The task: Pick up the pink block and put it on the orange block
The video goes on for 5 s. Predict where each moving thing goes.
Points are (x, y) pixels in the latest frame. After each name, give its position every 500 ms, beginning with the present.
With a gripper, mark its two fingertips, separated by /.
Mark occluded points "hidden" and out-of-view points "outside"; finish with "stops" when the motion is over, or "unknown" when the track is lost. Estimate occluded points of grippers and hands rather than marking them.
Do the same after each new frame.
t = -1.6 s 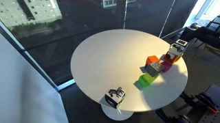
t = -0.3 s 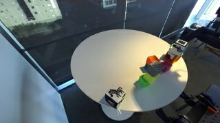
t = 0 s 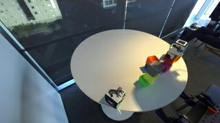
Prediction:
gripper: outside/(210, 32) (208, 39)/(196, 41) (198, 47)/(185, 49) (190, 53)/(177, 56) (187, 56)/(175, 60) (187, 56)/(175, 59) (182, 58)/(171, 61) (177, 60)/(166, 64) (174, 62)/(165, 66) (170, 66)/(163, 69) (170, 65)/(164, 67)

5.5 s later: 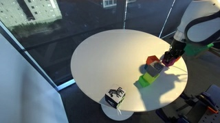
pink block: (169, 60) (171, 56) (169, 52) (164, 51) (160, 53) (159, 54) stops
gripper: (173, 61)/(167, 63) (176, 56)/(169, 58) (175, 51)/(167, 53) (170, 51)/(162, 53) (165, 53)/(157, 54) (164, 54)/(156, 56) (163, 55)/(155, 57) (163, 55)/(154, 57) (167, 52)/(154, 55) (176, 48)/(162, 52) (194, 45)/(182, 51)

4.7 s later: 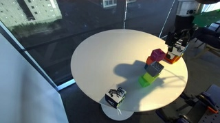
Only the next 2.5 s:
gripper: (183, 46)/(170, 51) (202, 44)/(190, 51) (219, 44)/(206, 50) outside/(219, 47) outside outside

